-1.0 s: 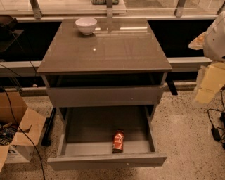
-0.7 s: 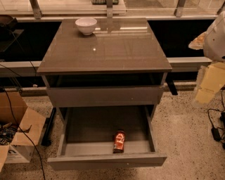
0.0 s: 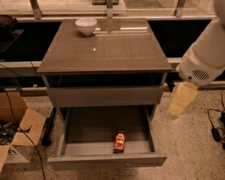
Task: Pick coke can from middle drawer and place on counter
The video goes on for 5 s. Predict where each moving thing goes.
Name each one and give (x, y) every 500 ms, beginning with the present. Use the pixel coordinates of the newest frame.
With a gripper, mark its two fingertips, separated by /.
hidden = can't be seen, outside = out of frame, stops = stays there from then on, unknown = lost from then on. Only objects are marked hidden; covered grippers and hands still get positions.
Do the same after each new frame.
robot gripper with yellow fingers: (171, 117)/(177, 69) (162, 120)/(172, 77) (147, 120)/(160, 83) (131, 120)/(148, 91) (117, 126)/(139, 102) (116, 126)/(142, 107) (115, 126)/(145, 111) (114, 127)/(145, 118) (114, 130)/(146, 126) (114, 131)/(145, 134) (112, 134)/(143, 139)

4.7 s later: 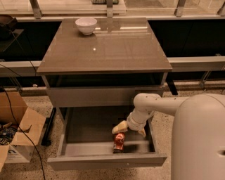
red coke can: (119, 142) (119, 142) (119, 142) (119, 142) (120, 142) (124, 137) (128, 128) (136, 107) (145, 86) (149, 66) (143, 53)
robot gripper with yellow fingers: (113, 132)/(144, 136) (112, 135)/(142, 140) (113, 138)/(136, 143) (114, 140)/(130, 143) (114, 140)/(127, 143) (118, 136)/(131, 137) (122, 129)/(134, 128) (130, 109)/(141, 106) (138, 89)/(148, 84) (142, 70)/(150, 64) (136, 57)/(144, 52)

